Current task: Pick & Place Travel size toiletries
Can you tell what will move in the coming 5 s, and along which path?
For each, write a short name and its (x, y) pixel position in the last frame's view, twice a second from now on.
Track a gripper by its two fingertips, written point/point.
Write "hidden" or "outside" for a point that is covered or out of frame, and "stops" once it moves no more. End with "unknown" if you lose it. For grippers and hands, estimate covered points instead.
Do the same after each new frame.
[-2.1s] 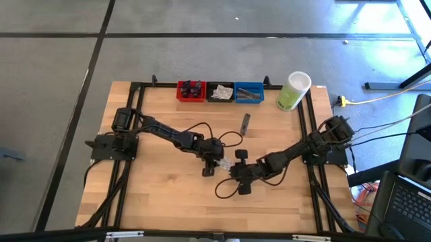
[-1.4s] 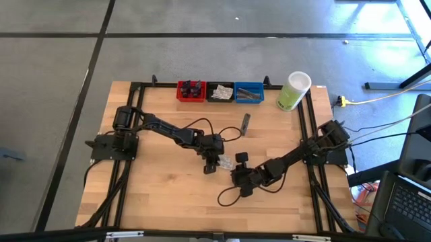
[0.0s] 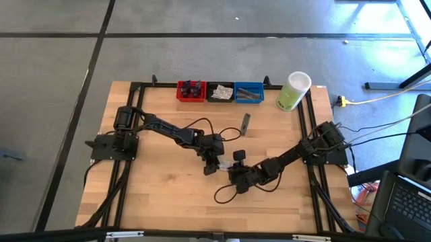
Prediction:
small clear plastic packet: (225, 164) (226, 165) (232, 149) hidden hidden (228, 93) (222, 91) stops
robot's left gripper: (217, 165)/(217, 169) (216, 163)/(216, 169) (208, 145)/(209, 153) (208, 129)/(210, 137) (211, 122)/(212, 131) (214, 118)/(215, 128) stops
robot's right gripper: (229, 169)/(229, 166) (230, 169)/(230, 169) (237, 154)/(237, 154) (232, 123)/(232, 123) (230, 101)/(230, 101) (227, 88)/(227, 88) (226, 89)/(226, 89) (227, 91)/(227, 91) (226, 92)/(228, 85) (237, 106)/(238, 102) (243, 117)/(243, 116)

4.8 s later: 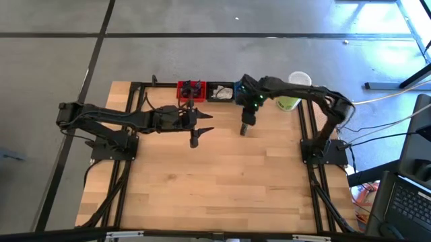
wrapped black comb: (245, 124) (245, 124) (245, 124) (245, 124) (245, 124) (243, 136) (241, 152) (239, 159) (236, 160) stops
robot's left gripper: (213, 118)/(214, 127) (214, 116)/(215, 126) (214, 116)/(215, 126) (213, 117)/(215, 127) (213, 117)/(215, 127) (214, 118)/(215, 128) (214, 128)/(216, 137) (222, 148)/(223, 157) (209, 151)/(211, 159) (224, 152)/(225, 159) (231, 151)/(231, 157)
robot's right gripper: (242, 116)/(242, 115) (240, 116)/(240, 115) (242, 111)/(242, 111) (240, 111)/(241, 111) (243, 118)/(243, 118) (242, 127)/(242, 127) (238, 148)/(238, 148) (237, 152)/(237, 152) (234, 151)/(234, 151) (233, 147)/(233, 147) (246, 136)/(246, 136)

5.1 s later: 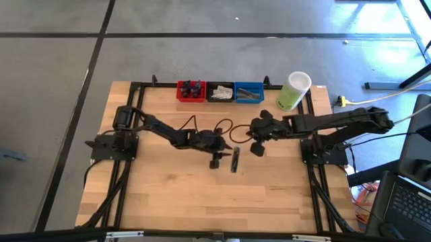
robot's right gripper: (247, 134)/(247, 134) (248, 133)/(248, 133) (248, 133)/(248, 133) (248, 133)/(248, 133) (249, 133)/(249, 133) (249, 133)/(249, 133) (249, 133)/(249, 133) (249, 133)/(249, 133) (251, 159)/(251, 156) (241, 165)/(240, 164) (239, 167)/(235, 160)

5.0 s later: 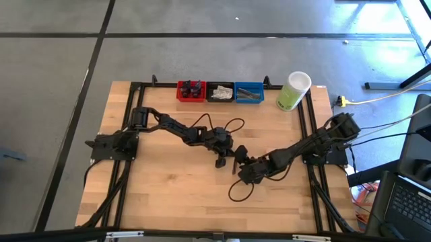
wrapped black comb: (236, 161) (236, 162) (239, 159) (246, 152) (253, 144) (257, 133) (257, 117) (258, 101) (254, 94) (250, 93) (249, 93)
robot's left gripper: (233, 158)/(233, 158) (233, 158)/(233, 158) (233, 158)/(233, 158) (233, 156)/(232, 160) (230, 147)/(230, 151) (229, 126)/(229, 130) (222, 115)/(223, 119) stops
robot's right gripper: (239, 167)/(235, 160) (237, 167)/(235, 163) (234, 165)/(234, 165) (239, 166)/(238, 166) (249, 149)/(249, 148) (253, 135)/(253, 135) (252, 120)/(252, 120) (254, 106)/(254, 106) (255, 92)/(255, 91) (248, 88)/(248, 87) (248, 90)/(249, 88)

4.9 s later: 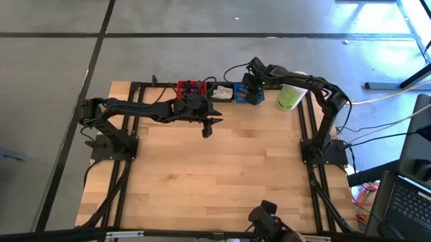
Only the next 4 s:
robot's left gripper: (222, 115)/(223, 119) (222, 113)/(223, 118) (214, 113)/(214, 114) (191, 124)/(191, 124) (178, 130)/(178, 130) stops
robot's right gripper: (249, 91)/(249, 90) (247, 92)/(250, 86) (245, 92)/(246, 90) (249, 120)/(249, 120) (256, 131)/(256, 131) (264, 141)/(264, 140) (266, 140)/(265, 138) stops

